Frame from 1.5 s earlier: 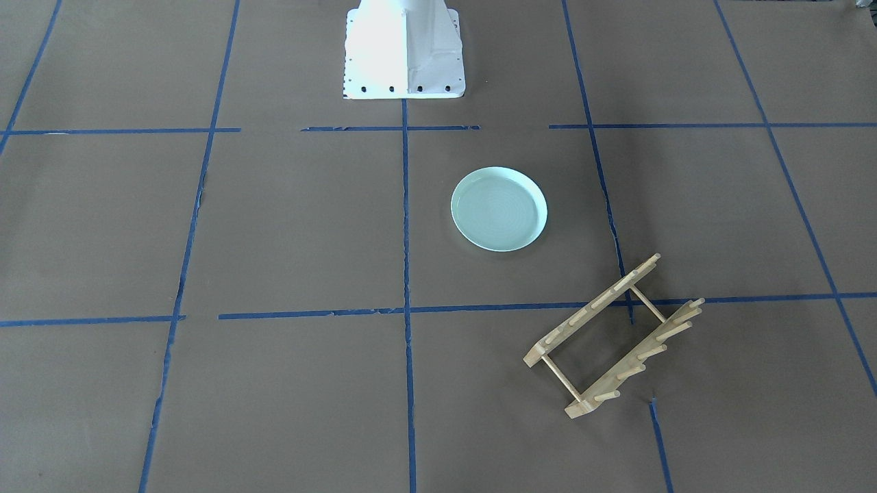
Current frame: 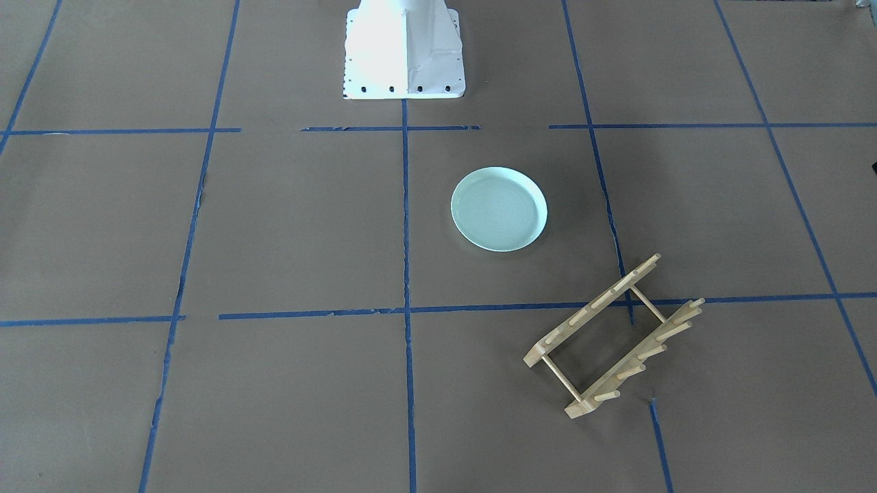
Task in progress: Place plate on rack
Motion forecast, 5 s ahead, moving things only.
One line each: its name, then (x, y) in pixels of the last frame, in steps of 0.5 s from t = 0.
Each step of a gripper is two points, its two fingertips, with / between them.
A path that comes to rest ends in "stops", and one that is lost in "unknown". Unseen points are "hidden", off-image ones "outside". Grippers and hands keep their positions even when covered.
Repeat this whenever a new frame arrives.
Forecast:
pale mint plate: (499, 208) (499, 208) (499, 208) (499, 208) (499, 208) (499, 208) (493, 211) (483, 216) (480, 223) (530, 242) (607, 294)
robot's left gripper: outside (783, 204)/(729, 208) (609, 218)/(559, 230) (504, 228)/(459, 246) (477, 229)/(436, 244) (475, 229)/(447, 240) (462, 230)/(454, 233) (453, 221)/(452, 221) (441, 209)/(439, 209) (498, 202)/(497, 202) (614, 270)/(614, 269)

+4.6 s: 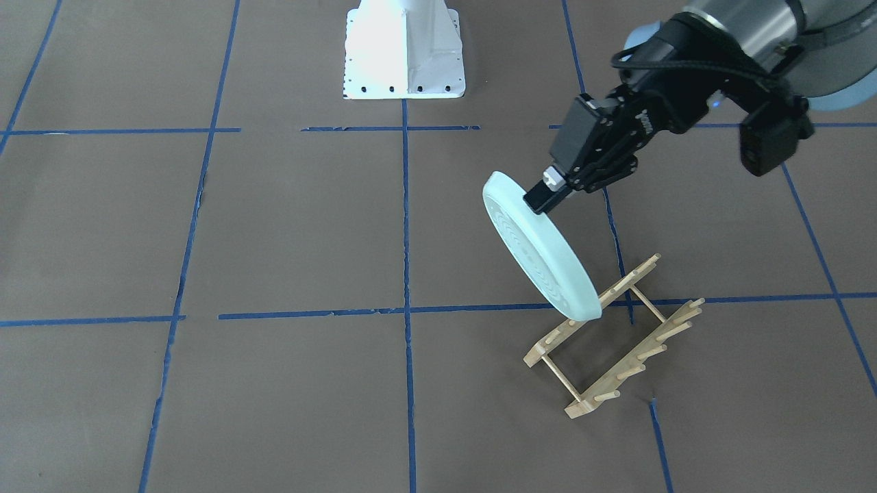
pale mint plate: (541, 246) (627, 308) (628, 321) (620, 329) (613, 336) (608, 342) (604, 348) stops
robot's left gripper: (528, 209)/(527, 209) (632, 280)/(632, 280) (663, 306)/(663, 306) (640, 314)/(640, 313) (619, 317)/(619, 316) (602, 311)/(601, 311) (629, 312)/(620, 310) (727, 265)/(709, 259) (835, 250)/(796, 242) outside/(861, 234) outside

